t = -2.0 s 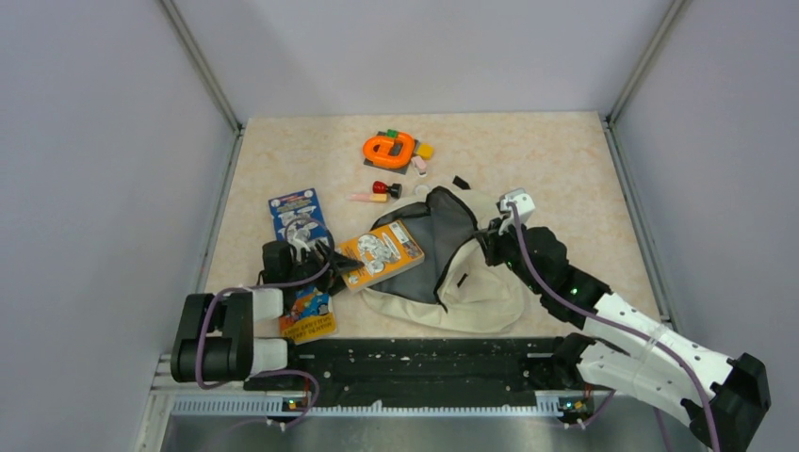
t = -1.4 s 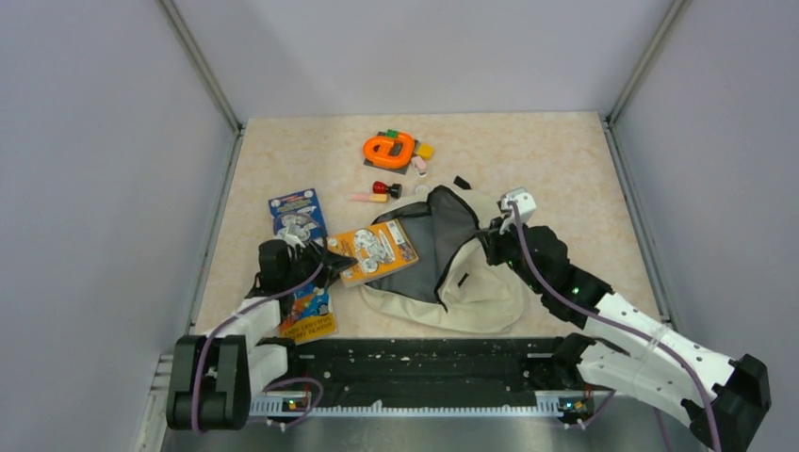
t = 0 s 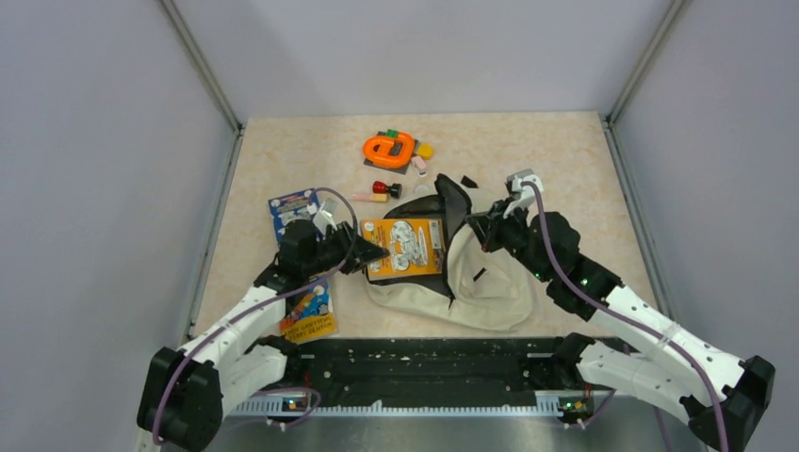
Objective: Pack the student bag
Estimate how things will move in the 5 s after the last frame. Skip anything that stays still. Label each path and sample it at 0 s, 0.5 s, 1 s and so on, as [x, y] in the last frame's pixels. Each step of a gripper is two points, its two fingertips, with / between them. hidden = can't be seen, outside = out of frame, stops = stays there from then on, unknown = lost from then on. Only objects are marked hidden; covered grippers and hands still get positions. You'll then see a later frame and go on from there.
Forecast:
orange book: [403, 247] [425, 247] [447, 247] [469, 247] [469, 253] stops
robot's left gripper: [384, 254]/[387, 251] [415, 250]/[419, 247] [442, 251]/[445, 248] [465, 250]/[468, 248] [459, 256]/[469, 253] [427, 236]/[450, 232] [345, 227]/[374, 218] [276, 254]/[298, 231] [280, 262]/[300, 237] [287, 251]/[304, 227] [293, 245]/[306, 226]

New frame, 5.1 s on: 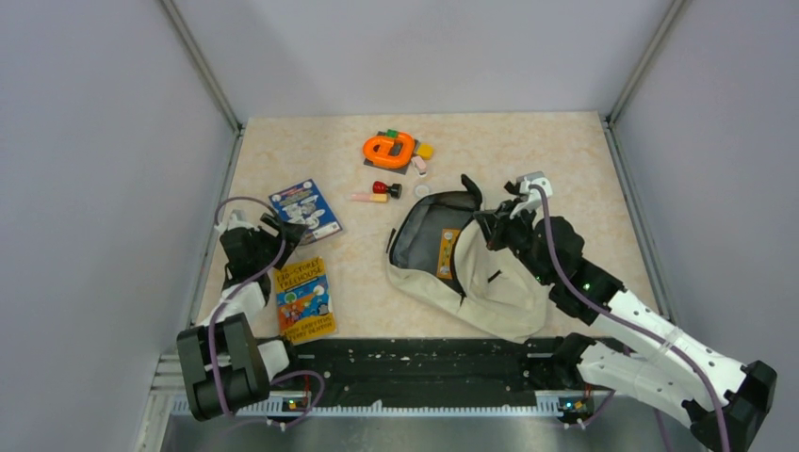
blue book: [306, 212] [307, 211] [308, 210] [308, 209] [308, 209] [310, 207] [314, 200] [316, 197] [317, 194] [320, 188] [322, 188]
robot's left gripper: [293, 245]/[305, 226] [296, 242]/[303, 228] [302, 241]/[302, 241] [290, 234]/[294, 229] [291, 239]/[299, 224] [297, 231]/[304, 217] [299, 219]/[305, 207] [302, 213]/[304, 207] [303, 205]/[306, 198] [308, 203]/[310, 198] [309, 206]/[309, 206]

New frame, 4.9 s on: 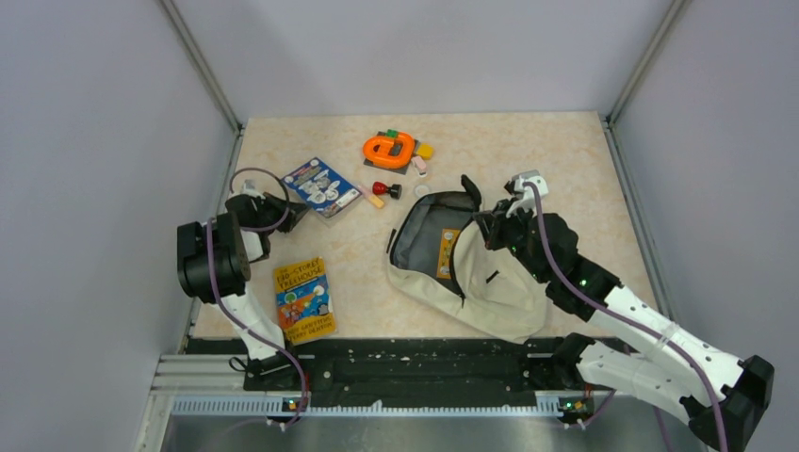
blue book: [322, 187] [321, 189] [321, 189] [321, 189] [321, 189] [321, 189] [322, 189] [324, 192] [334, 205] [349, 226] [350, 229]
cream backpack: [468, 265] [468, 265] [469, 267] [470, 268] [471, 268] [471, 268] [471, 268] [471, 268] [472, 269] [485, 273] [487, 273]
pink and orange highlighter: [370, 196] [370, 196] [370, 196] [370, 196] [370, 196] [370, 196] [370, 196] [371, 199] [382, 217] [394, 226] [396, 229]
red and black stamp: [387, 189] [387, 189] [387, 189] [387, 189] [387, 189] [387, 189] [387, 189] [388, 193] [397, 206] [415, 216] [417, 217]
robot's left gripper: [310, 205]/[310, 205] [296, 222]/[296, 222] [284, 220]/[292, 208] [280, 222]/[293, 205] [279, 214]/[291, 195] [286, 204]/[299, 185] [291, 203]/[303, 184] [299, 202]/[311, 184] [311, 211]/[325, 196] [322, 236]/[339, 222] [327, 232]/[332, 226]
robot's right gripper: [477, 212]/[477, 212] [480, 212]/[480, 211] [508, 238]/[511, 239] [486, 229]/[524, 230] [390, 184]/[422, 166] [331, 197]/[350, 179] [331, 195]/[349, 179] [332, 202]/[347, 189] [348, 221]/[357, 212] [355, 226]/[373, 218] [352, 222]/[366, 218]

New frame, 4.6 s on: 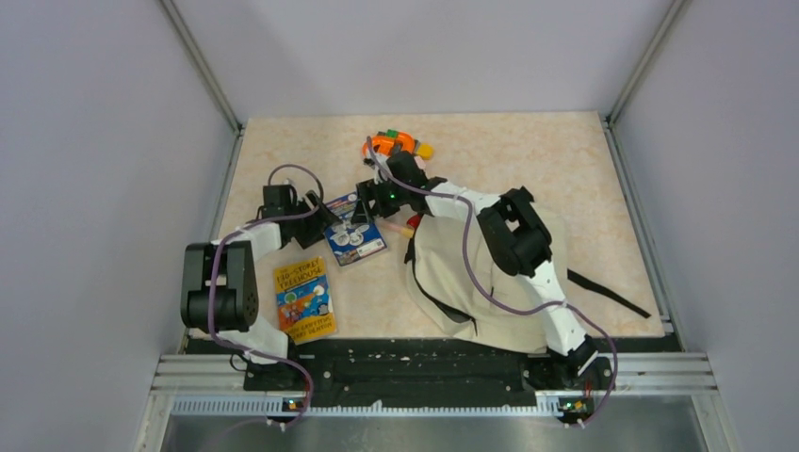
blue book: [351, 228] [349, 229] [345, 227] [343, 224] [346, 223] [350, 222] [365, 221] [387, 253] [402, 302] [406, 307] [394, 290]
robot's left gripper: [324, 237]/[341, 222] [329, 227]/[330, 226] [325, 222]/[325, 222] [327, 209]/[327, 209] [323, 210]/[323, 210] [324, 210]/[324, 210] [324, 211]/[343, 214] [340, 221]/[354, 234] [368, 251]/[381, 268] [382, 268]/[391, 287] [383, 276]/[386, 281]
robot's right gripper: [351, 224]/[368, 216] [355, 220]/[368, 219] [362, 227]/[367, 228] [356, 223]/[362, 224] [350, 222]/[356, 221] [352, 212]/[352, 211] [370, 209]/[370, 206] [391, 238]/[391, 233] [399, 292]/[398, 286] [400, 294]/[399, 288] [395, 288]/[395, 269]

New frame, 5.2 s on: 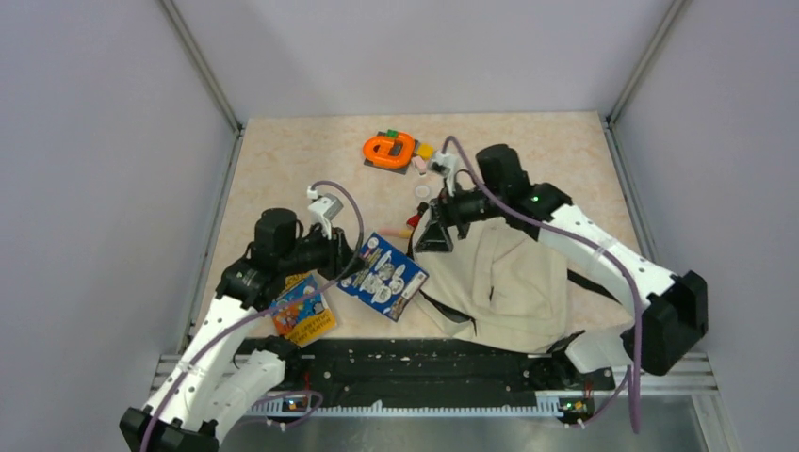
blue book: [383, 276] [336, 241] [313, 225] [313, 225] [317, 226] [342, 227] [383, 228] [418, 230] hidden hidden [471, 263]
robot's left gripper: [362, 259]/[367, 262] [292, 221]/[298, 218] [289, 224]/[295, 221] [288, 224]/[295, 221] [288, 224]/[295, 221] [325, 222]/[330, 219] [384, 233]/[388, 230] [400, 228]/[402, 225] [417, 250]/[420, 246] [455, 250]/[459, 246] [464, 257]/[474, 252]
robot's right gripper: [413, 250]/[423, 230] [404, 243]/[430, 230] [402, 244]/[429, 231] [409, 244]/[429, 234] [424, 238]/[429, 236] [455, 220]/[456, 219] [464, 214]/[464, 214] [462, 211]/[463, 211] [461, 210]/[462, 210] [459, 204]/[460, 204] [455, 202]/[456, 201]

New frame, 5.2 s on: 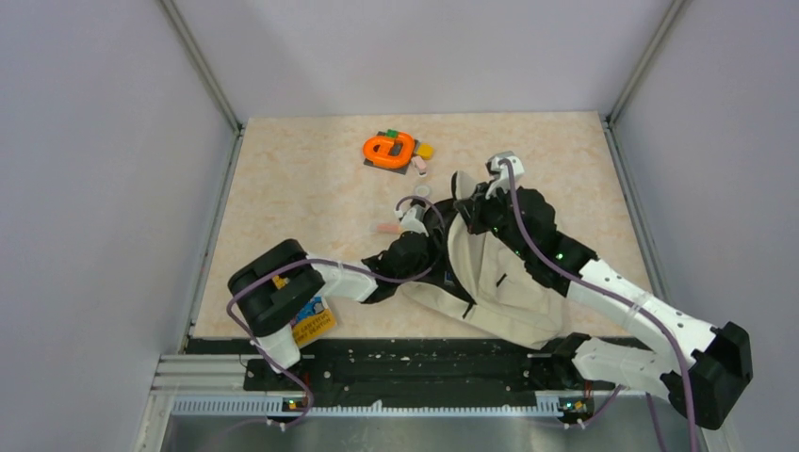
yellow treehouse book: [297, 303] [297, 303] [297, 303] [297, 303] [299, 303] [312, 300] [343, 293] [346, 293] [350, 290] [355, 286] [356, 285]
robot's left gripper: [452, 258]/[470, 252] [418, 239]/[441, 235] [359, 234]/[385, 226] [289, 259]/[317, 238] [263, 298]/[284, 268] [280, 300]/[297, 276] [320, 283]/[335, 263] [311, 282]/[331, 262] [322, 288]/[335, 277] [328, 281]/[330, 279] [321, 282]/[335, 272]
robot's right gripper: [457, 200]/[457, 200] [486, 210]/[487, 210] [502, 246]/[514, 248] [483, 231]/[517, 230] [448, 225]/[478, 212] [409, 251]/[432, 236] [387, 257]/[407, 247] [360, 261]/[381, 252] [358, 267]/[375, 262] [354, 262]/[362, 260] [356, 261]/[361, 259]

